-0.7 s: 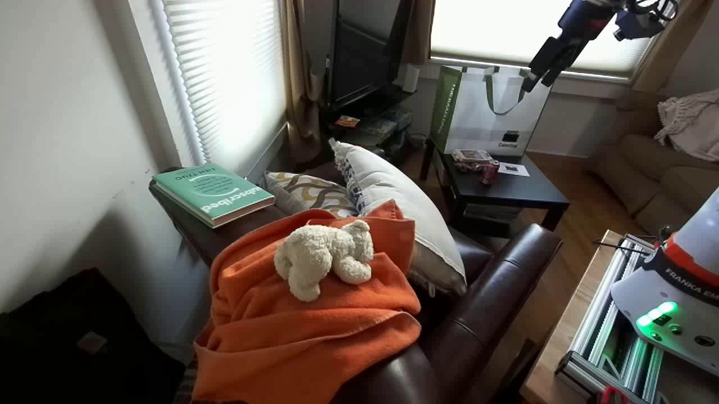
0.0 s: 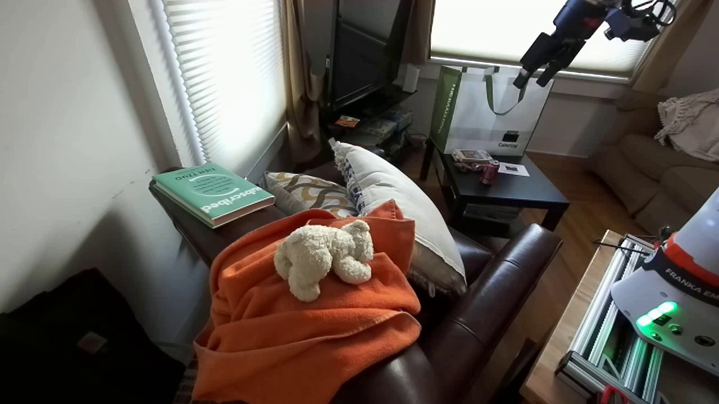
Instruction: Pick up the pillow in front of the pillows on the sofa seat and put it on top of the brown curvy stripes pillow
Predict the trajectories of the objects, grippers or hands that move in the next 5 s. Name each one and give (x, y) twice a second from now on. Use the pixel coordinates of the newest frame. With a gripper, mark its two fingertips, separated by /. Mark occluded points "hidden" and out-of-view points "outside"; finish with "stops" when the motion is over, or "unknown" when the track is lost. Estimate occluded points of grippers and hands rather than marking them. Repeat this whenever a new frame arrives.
gripper: (539, 85)/(519, 88) (487, 109)/(456, 106) (471, 112)/(439, 110) (452, 129)/(421, 128) (411, 160)/(379, 164) (392, 173)/(362, 180) (392, 171)/(361, 178) (380, 178)/(350, 185) (386, 182)/(358, 192) (397, 179)/(377, 188) (388, 182)/(382, 185)

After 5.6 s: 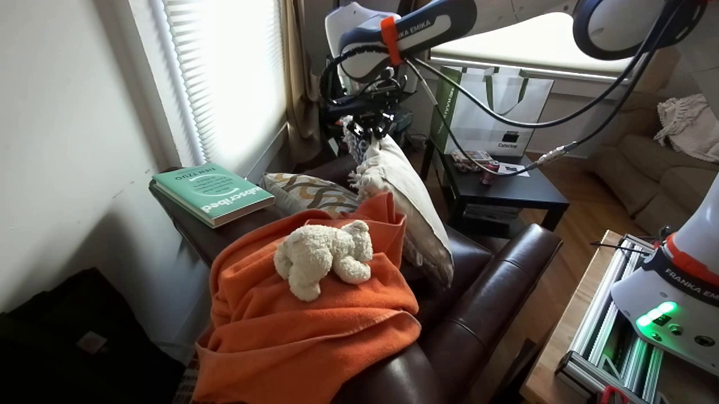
white fringed pillow with blue pattern: (398, 202) (383, 171) (379, 167) (361, 114) (343, 62) (335, 68) (327, 74) (322, 55) (321, 98) (317, 126) (310, 154)
gripper: (380, 150)/(376, 150) (376, 114)/(371, 114) (362, 107)/(358, 106) (361, 41)/(357, 39) outside (354, 10)/(352, 7) (340, 14)/(338, 11) outside (330, 73)/(329, 70) (315, 90)/(313, 86) (316, 107)/(300, 97)

